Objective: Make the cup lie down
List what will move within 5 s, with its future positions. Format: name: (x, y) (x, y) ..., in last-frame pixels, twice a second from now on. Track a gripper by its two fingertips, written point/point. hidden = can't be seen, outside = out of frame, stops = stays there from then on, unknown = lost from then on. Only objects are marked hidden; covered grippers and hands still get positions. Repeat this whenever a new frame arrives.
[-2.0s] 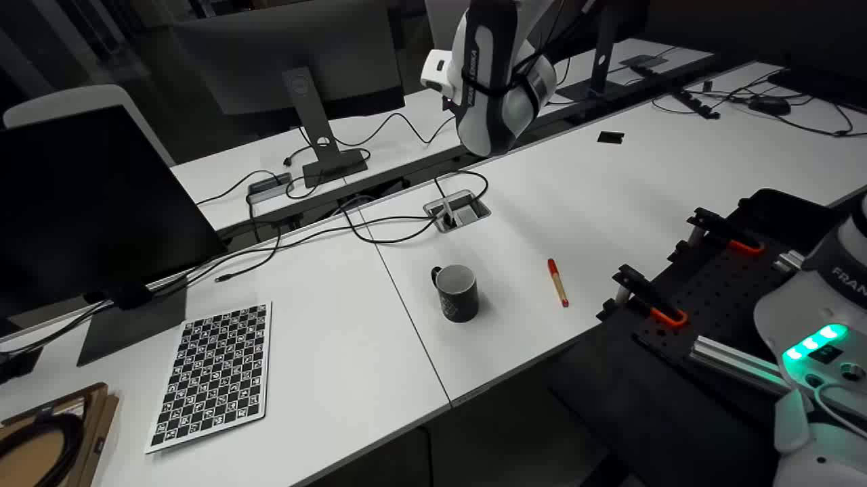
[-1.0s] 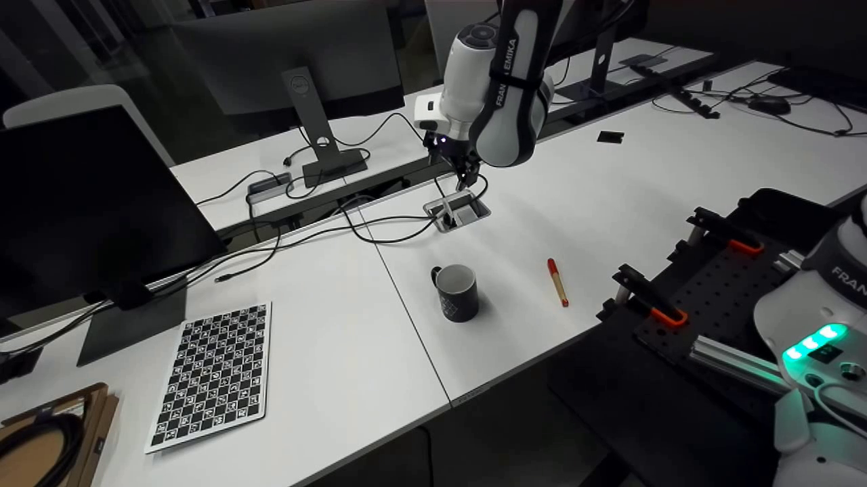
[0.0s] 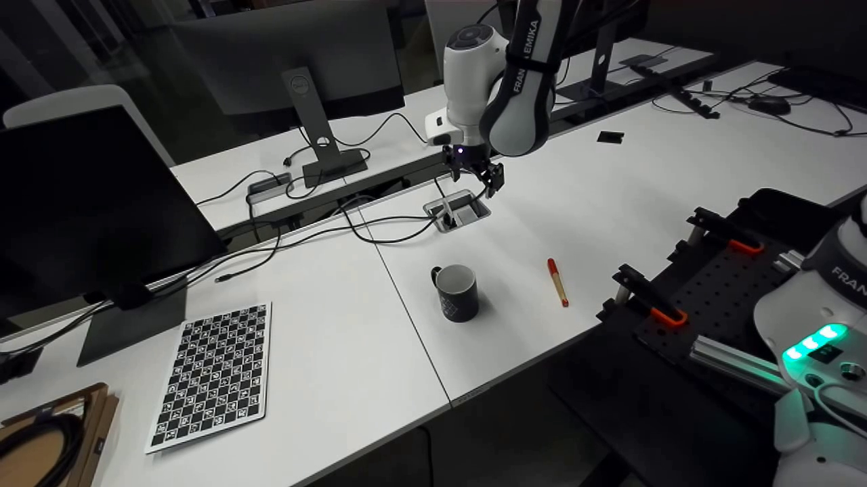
gripper: (457, 180)/(487, 196) (455, 214)/(490, 223) (470, 232)/(508, 236) (476, 248)/(518, 246) (475, 247)/(517, 246) (461, 258)/(504, 259) (456, 273)/(501, 273) (455, 270)/(498, 272) (454, 276)/(497, 277) (454, 278)/(497, 278) (458, 284)/(494, 285)

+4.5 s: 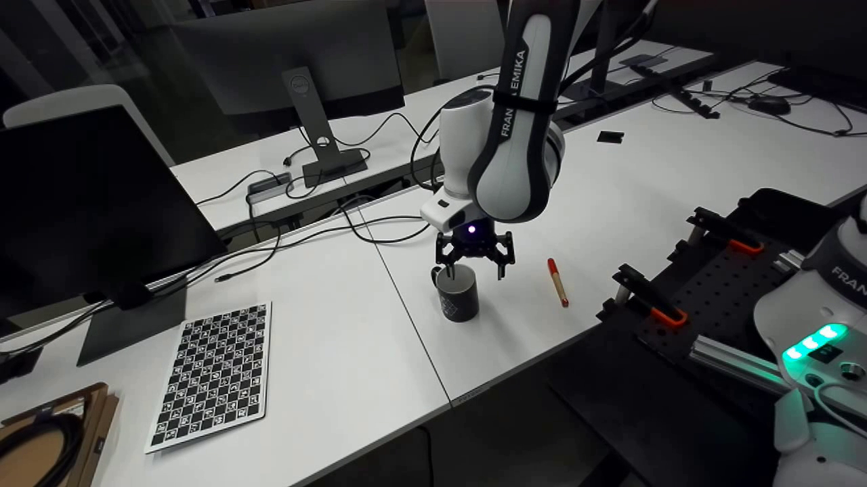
black mug with white interior: (457, 292) (457, 292) (457, 292) (455, 288) (454, 277) (465, 248) (480, 212) (508, 187) (517, 188) (525, 190) (551, 176)
gripper: (454, 277)/(497, 277) (457, 283)/(495, 284) (468, 288)/(482, 289) (473, 288)/(476, 289) (468, 277)/(472, 278) (479, 249)/(483, 250) (492, 215)/(495, 216) (518, 189)/(521, 190) (530, 193)/(533, 194) (532, 194)/(535, 195) (557, 177)/(560, 178)

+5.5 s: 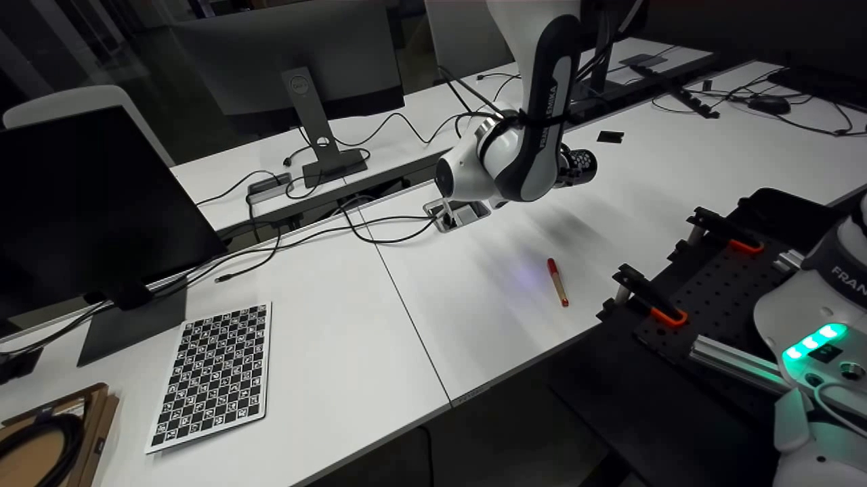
black mug with white interior: (573, 166) (574, 175) (571, 184) (574, 194) (571, 198) stops
gripper: (574, 171)/(577, 172) (574, 182)/(577, 182) (571, 189)/(574, 189) (576, 199)/(578, 199) (574, 204)/(576, 205) (573, 207)/(575, 207) (573, 207)/(575, 207) (568, 205)/(579, 207) (558, 202)/(582, 206) (554, 204)/(579, 208) (546, 206)/(572, 210)

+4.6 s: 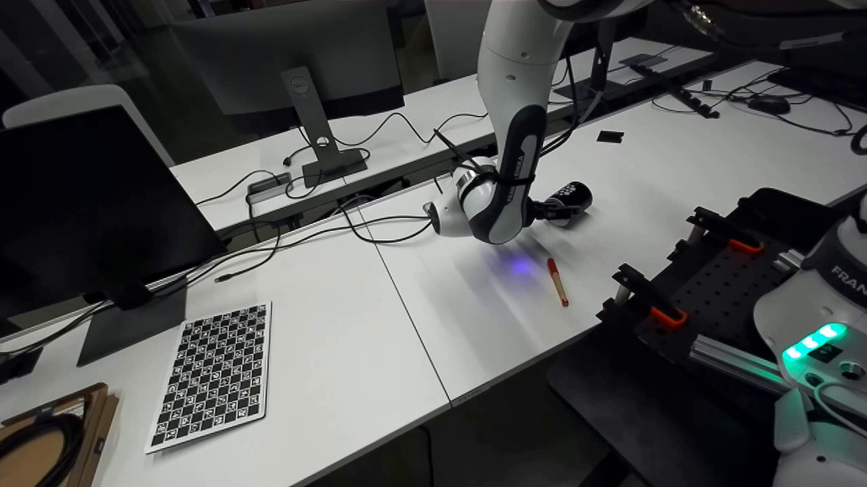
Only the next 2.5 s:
gripper: (553, 204)/(578, 208) (543, 208)/(570, 211) (522, 197)/(555, 201) (508, 185)/(544, 190) (499, 179)/(535, 182) (481, 177)/(515, 172)

